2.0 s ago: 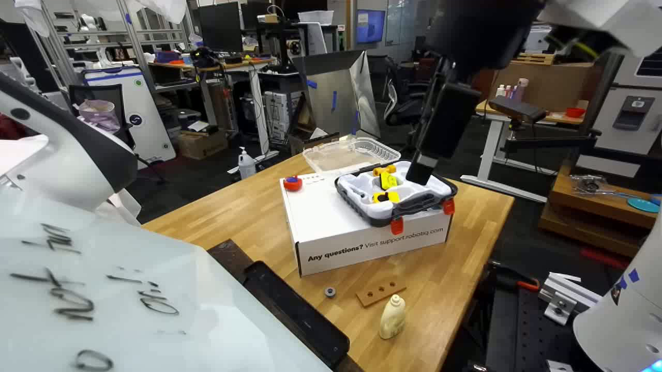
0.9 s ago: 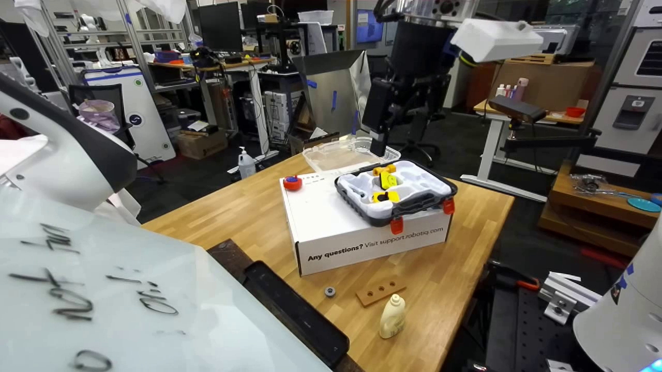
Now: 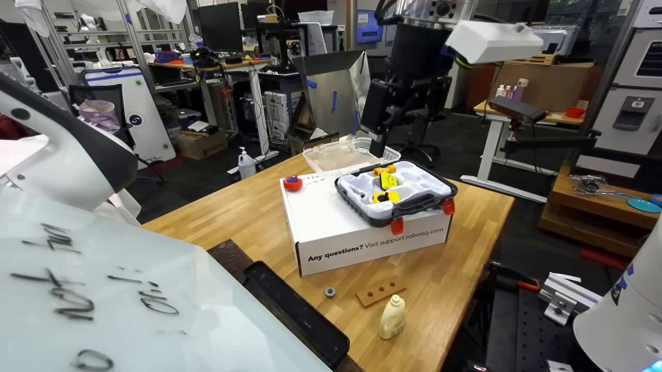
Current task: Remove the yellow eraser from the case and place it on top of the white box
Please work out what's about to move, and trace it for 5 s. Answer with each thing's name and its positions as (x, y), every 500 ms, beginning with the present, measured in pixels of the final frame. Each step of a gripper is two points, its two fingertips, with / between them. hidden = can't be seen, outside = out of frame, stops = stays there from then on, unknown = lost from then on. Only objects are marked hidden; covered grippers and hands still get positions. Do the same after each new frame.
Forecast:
gripper: (412, 140)/(377, 152) (412, 136)/(374, 143) (413, 136)/(374, 142) (413, 136)/(374, 142) (415, 127)/(377, 133) (417, 131)/(379, 137) (418, 137)/(379, 143) (416, 158)/(381, 165) (413, 162)/(378, 169) (412, 165)/(377, 172) (399, 171)/(367, 177)

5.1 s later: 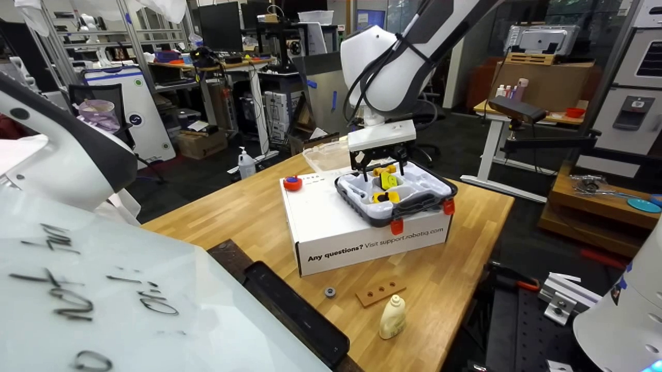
gripper: (399, 173)/(367, 179) (399, 169)/(368, 175) (400, 168)/(369, 175) (402, 169)/(371, 176) (407, 171)/(375, 178) (408, 172)/(376, 179) (408, 172)/(377, 179) (407, 174)/(376, 181) (404, 173)/(373, 180) (405, 173)/(375, 180) (402, 179)/(381, 183)

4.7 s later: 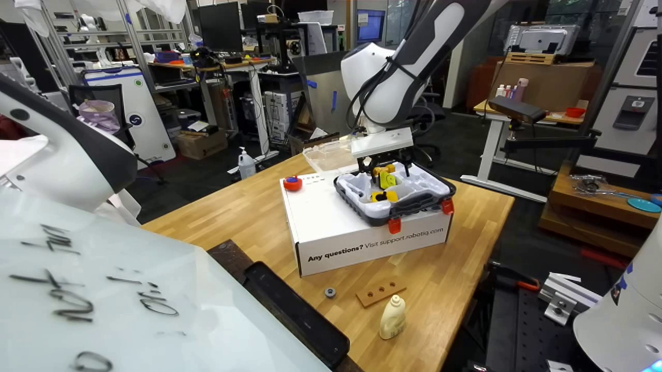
yellow eraser: (387, 180) (388, 177) (389, 177) (384, 159) (387, 157) (390, 160) (388, 171) (385, 181) (373, 184) (357, 182) (352, 184)
gripper: (406, 174)/(376, 180) (399, 180)/(384, 183) (396, 183)/(388, 185) (389, 166)/(381, 167) (390, 149)/(381, 150) (388, 162)/(379, 164) (382, 185)/(373, 188) (383, 184)/(373, 187) (378, 186)/(369, 190) (349, 181)/(342, 187) (349, 182)/(342, 187)

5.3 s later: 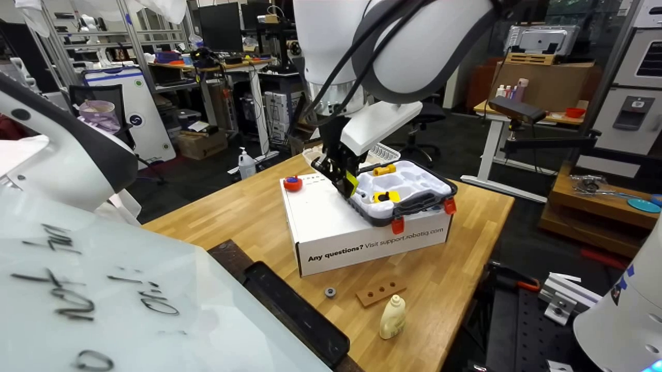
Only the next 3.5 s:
yellow eraser: (349, 185) (335, 190) (322, 194) (318, 199) (321, 205) (315, 208) (313, 214) (312, 217)
gripper: (349, 182)/(342, 188) (328, 177)/(323, 183) (319, 194)/(314, 201) (320, 197)/(316, 204) (324, 201)/(320, 209) (319, 200)/(313, 213) (321, 191)/(306, 220) (323, 191)/(303, 222)

